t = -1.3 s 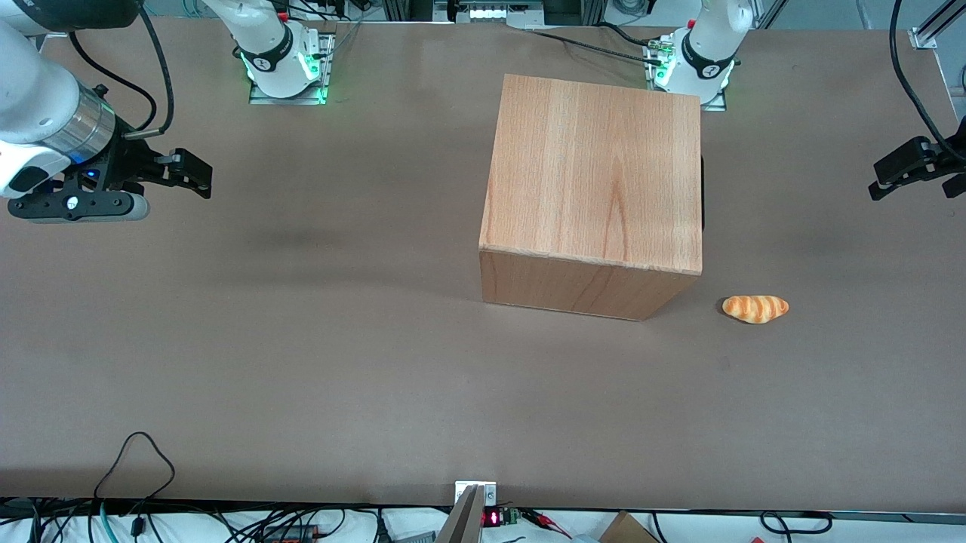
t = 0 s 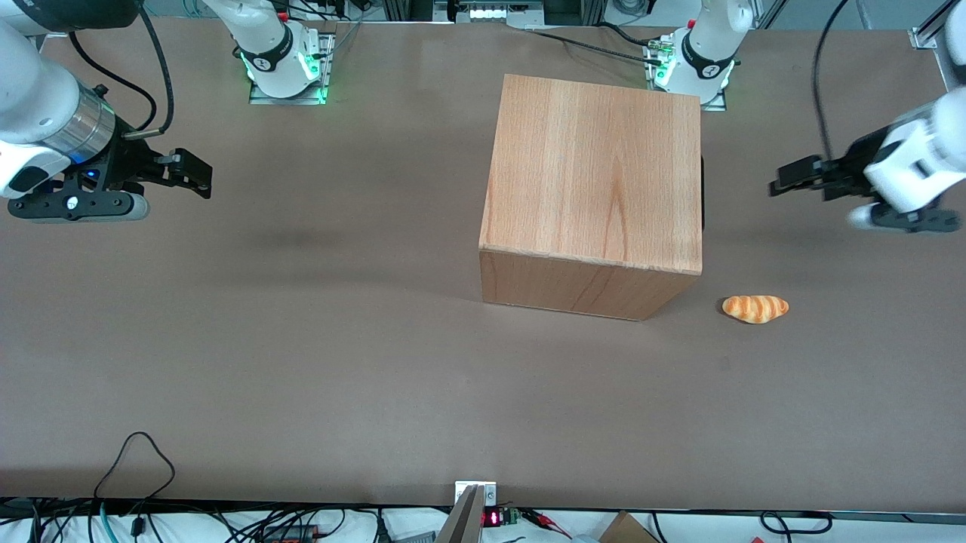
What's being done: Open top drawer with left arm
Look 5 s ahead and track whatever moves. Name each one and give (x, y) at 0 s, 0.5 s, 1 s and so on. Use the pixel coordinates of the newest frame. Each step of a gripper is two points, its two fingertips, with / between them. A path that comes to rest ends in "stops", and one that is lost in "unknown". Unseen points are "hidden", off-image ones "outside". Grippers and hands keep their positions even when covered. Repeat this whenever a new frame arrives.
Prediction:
light wooden top drawer with black handle: (610, 196) (610, 196) (610, 196) (610, 196) (610, 196) (624, 197) (647, 199) (680, 203) (711, 205) (736, 207) (747, 208)
right gripper: (779, 173)/(770, 190) (749, 183)/(742, 198) (719, 192)/(714, 205) (704, 194)/(700, 206) (702, 192)/(699, 203) (716, 197)/(713, 206) (739, 205)/(736, 211) (774, 210)/(771, 216) (808, 213)/(805, 219) (835, 217)/(832, 223) (868, 216)/(861, 224)

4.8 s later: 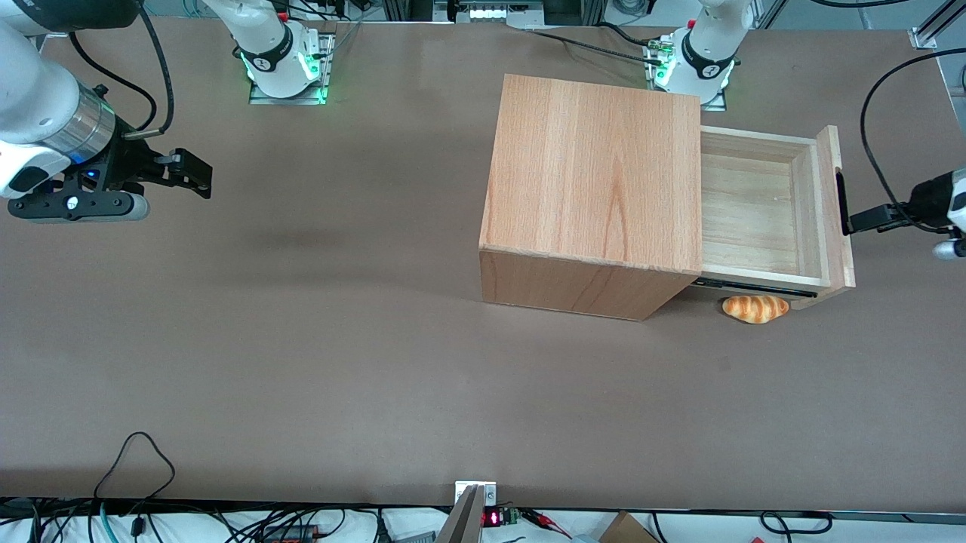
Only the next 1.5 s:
right gripper: (848, 222)/(845, 228) (907, 204)/(893, 218) (921, 186)/(907, 205) (891, 175)/(882, 198)

